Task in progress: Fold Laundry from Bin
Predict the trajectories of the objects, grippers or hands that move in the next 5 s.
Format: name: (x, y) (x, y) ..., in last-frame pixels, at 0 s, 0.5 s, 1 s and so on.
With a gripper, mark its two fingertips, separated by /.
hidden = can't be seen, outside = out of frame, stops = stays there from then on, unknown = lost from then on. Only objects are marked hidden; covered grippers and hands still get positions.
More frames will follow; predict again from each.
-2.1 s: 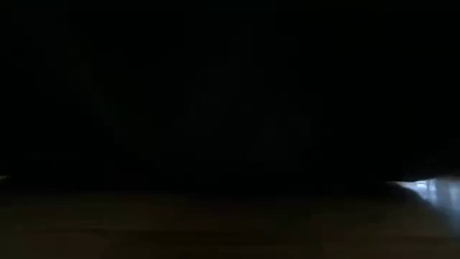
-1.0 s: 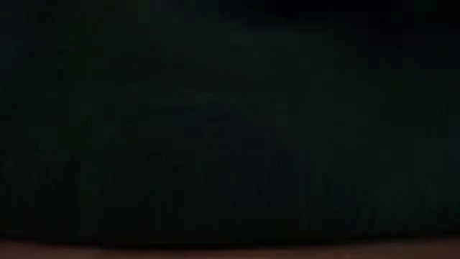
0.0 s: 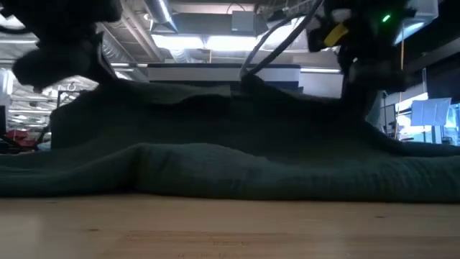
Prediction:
dark green garment: (230, 144) (234, 157) (240, 164) (243, 164) (241, 168) (241, 168) (241, 169) (239, 169) (237, 169) (234, 170) (234, 170)
robot's left gripper: (118, 87)/(118, 87) (125, 117)/(125, 119) (129, 109)/(128, 119) (117, 112)/(114, 122) (107, 139)/(102, 150) (114, 127)/(108, 136) (110, 161)/(104, 170) (95, 172)/(89, 181) (100, 161)/(92, 170) (98, 125)/(90, 133) (71, 101)/(71, 103)
robot's right gripper: (340, 100)/(340, 100) (331, 130)/(331, 129) (330, 120)/(332, 110) (322, 113)/(326, 103) (327, 127)/(331, 118) (315, 111)/(317, 105) (295, 125)/(297, 119) (368, 126)/(365, 115) (337, 145)/(336, 135) (366, 132)/(365, 122) (319, 112)/(322, 109)

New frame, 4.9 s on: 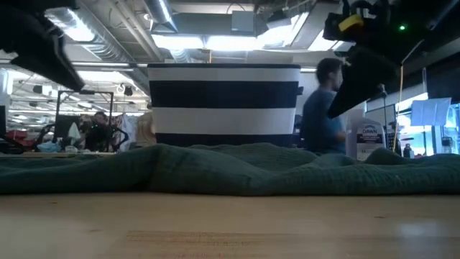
robot's left gripper: (80, 89)/(78, 92) (60, 139)/(63, 139) (79, 158)/(82, 158) (81, 159)/(82, 160) (90, 133)/(90, 133) (81, 141)/(81, 141) (78, 163)/(81, 163) (90, 151)/(93, 150) (83, 144)/(86, 145) (73, 155)/(75, 154) (78, 160)/(80, 161)
robot's right gripper: (324, 109)/(327, 105) (308, 119)/(313, 121) stops

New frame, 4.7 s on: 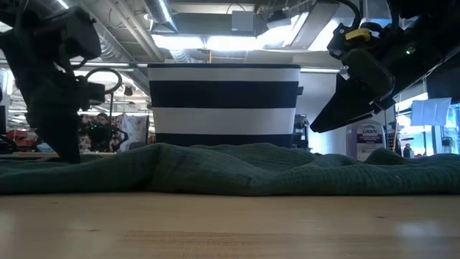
dark green garment: (234, 170) (226, 169) (218, 167) (213, 167) (219, 168) (230, 170) stops
robot's left gripper: (74, 161)/(77, 161) (83, 158)/(84, 158) (79, 143)/(79, 143) (87, 134)/(88, 134) (67, 156)/(67, 156) (73, 158)/(73, 158) (83, 149)/(85, 152) (126, 128)/(129, 128) (138, 140)/(140, 139) (133, 164)/(135, 165) (135, 158)/(135, 158)
robot's right gripper: (309, 121)/(314, 122) (309, 121)/(314, 122) (319, 126)/(324, 123) (313, 138)/(318, 133) (361, 176)/(356, 168) (347, 134)/(344, 131) (332, 113)/(334, 115) (314, 124)/(318, 123) (305, 127)/(311, 124) (303, 138)/(308, 134) (303, 147)/(306, 146)

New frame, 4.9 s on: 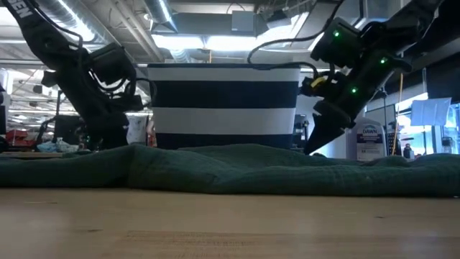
dark green garment: (230, 170) (227, 170) (224, 169) (217, 166) (208, 161) (205, 161) (206, 164) (208, 166) (229, 172) (234, 173) (234, 173)
robot's left gripper: (135, 160)/(135, 160) (135, 158)/(135, 158) (134, 156)/(135, 156) (136, 150)/(136, 151) (137, 137)/(137, 138) (135, 141)/(137, 144) (127, 122)/(126, 121) (23, 178)/(14, 178) outside (83, 69)/(68, 60) (100, 146)/(81, 147)
robot's right gripper: (303, 147)/(307, 145) (303, 163)/(305, 162) (302, 163)/(302, 163) (304, 155)/(304, 155) (300, 137)/(300, 136) (297, 142)/(298, 141) (286, 112)/(287, 113) (346, 177)/(338, 174) outside/(442, 176) (363, 72)/(350, 83) (372, 126)/(355, 122)

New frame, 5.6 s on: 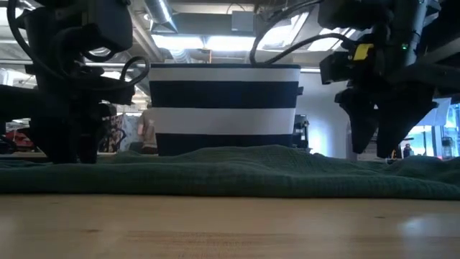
dark green garment: (234, 173) (234, 173) (234, 172) (234, 171) (227, 136) (229, 112) (229, 101) (228, 88) (231, 84) (235, 161) (246, 165)
robot's left gripper: (84, 176)/(65, 185) (82, 177)/(64, 185) (64, 182)/(59, 185) (54, 175)/(54, 176) (77, 89)/(77, 89) (102, 58)/(102, 58) (113, 56)/(113, 56) (77, 0)/outside (59, 40)/(59, 40) (66, 140)/(66, 140) (82, 126)/(79, 130)
robot's right gripper: (376, 149)/(354, 145) (384, 183)/(363, 174) (383, 187)/(378, 185) (378, 179)/(377, 179) (369, 109)/(369, 109) (350, 69)/(350, 69) (346, 67)/(346, 67) outside (418, 65)/(418, 65) (394, 157)/(393, 157) (396, 148)/(389, 145)

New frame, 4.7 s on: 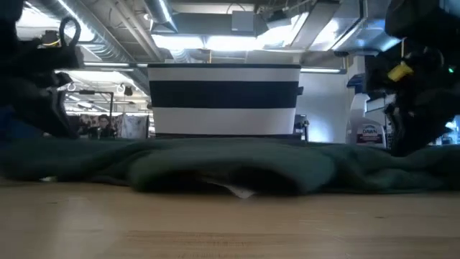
dark green garment: (237, 165) (252, 165) (252, 165) (252, 165) (252, 165) (244, 165) (248, 159) (259, 149) (243, 145) (229, 143) (215, 132)
robot's left gripper: (72, 139)/(70, 140) (96, 92)/(91, 93) (158, 97)/(153, 94) (180, 146)/(177, 146) (187, 142)/(184, 142) (195, 135)/(194, 136) (225, 146)/(224, 146) (232, 179)/(232, 181) (237, 167)/(237, 168) (147, 155)/(143, 157) (159, 173)/(157, 174)
robot's right gripper: (394, 160)/(392, 159) (396, 110)/(386, 112) outside outside (446, 155)/outside (439, 158)/(440, 162) (422, 105)/(422, 107) (361, 54)/(361, 56) (301, 27)/(301, 28) (285, 34)/(285, 36) (202, 19)/(203, 21)

